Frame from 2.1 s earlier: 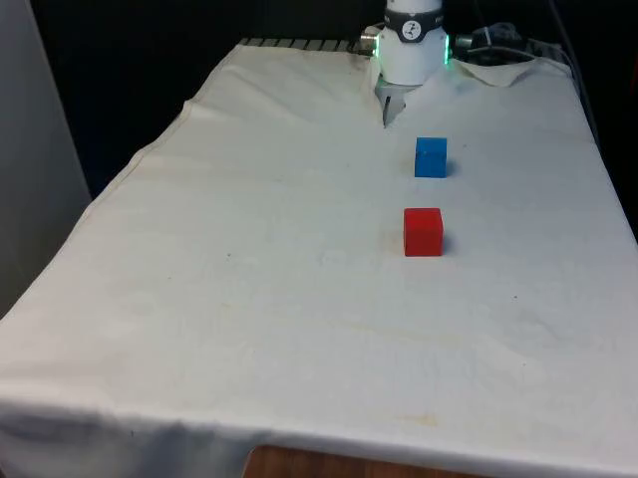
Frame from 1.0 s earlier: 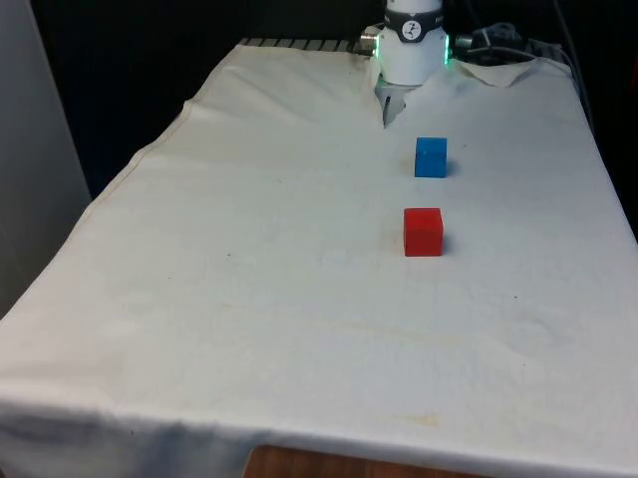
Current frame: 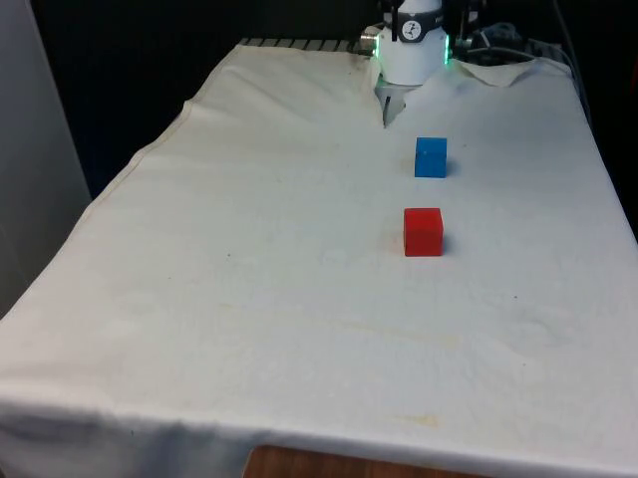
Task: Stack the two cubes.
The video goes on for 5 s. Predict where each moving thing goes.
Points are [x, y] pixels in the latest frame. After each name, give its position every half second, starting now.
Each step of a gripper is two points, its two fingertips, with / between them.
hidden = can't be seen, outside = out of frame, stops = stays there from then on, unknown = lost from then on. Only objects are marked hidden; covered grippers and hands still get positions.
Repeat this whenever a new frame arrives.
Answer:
black two-finger gripper: [394, 40]/[464, 39] [395, 60]/[463, 59] [397, 72]/[462, 71] [398, 85]/[462, 84] [400, 97]/[462, 96] [401, 107]/[461, 106] [401, 120]/[460, 119] [400, 131]/[458, 130] [399, 141]/[457, 141] [400, 150]/[455, 149] [404, 158]/[449, 158]

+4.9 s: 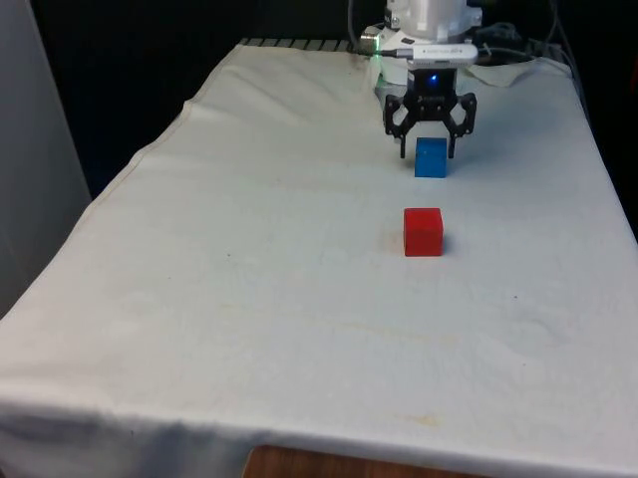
blue cube: [431, 157] [428, 157] [428, 157] [427, 139] [427, 127] [428, 122] [429, 114] [431, 107] [430, 109] [430, 116] [429, 125]
black two-finger gripper: [403, 157]/[451, 157] [409, 160]/[445, 160] [409, 159]/[445, 159] [408, 143]/[445, 143] [408, 131]/[446, 131] [408, 124]/[448, 124] [409, 118]/[449, 118] [409, 112]/[451, 112] [408, 114]/[452, 114] [407, 121]/[452, 121] [405, 130]/[451, 130]

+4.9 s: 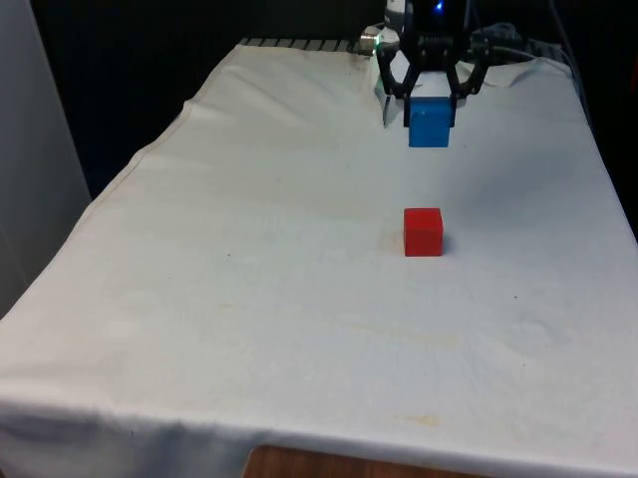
blue cube: [430, 122] [426, 139] [425, 163] [424, 178] [423, 193] [421, 201] stops
black two-finger gripper: [406, 126]/[452, 126] [403, 144]/[449, 144] [402, 167]/[448, 168] [401, 182]/[446, 183] [400, 196]/[445, 197] [398, 204]/[443, 205] [397, 204]/[442, 205] [386, 199]/[452, 200] [384, 182]/[457, 184] [385, 163]/[459, 165] [385, 142]/[462, 143]

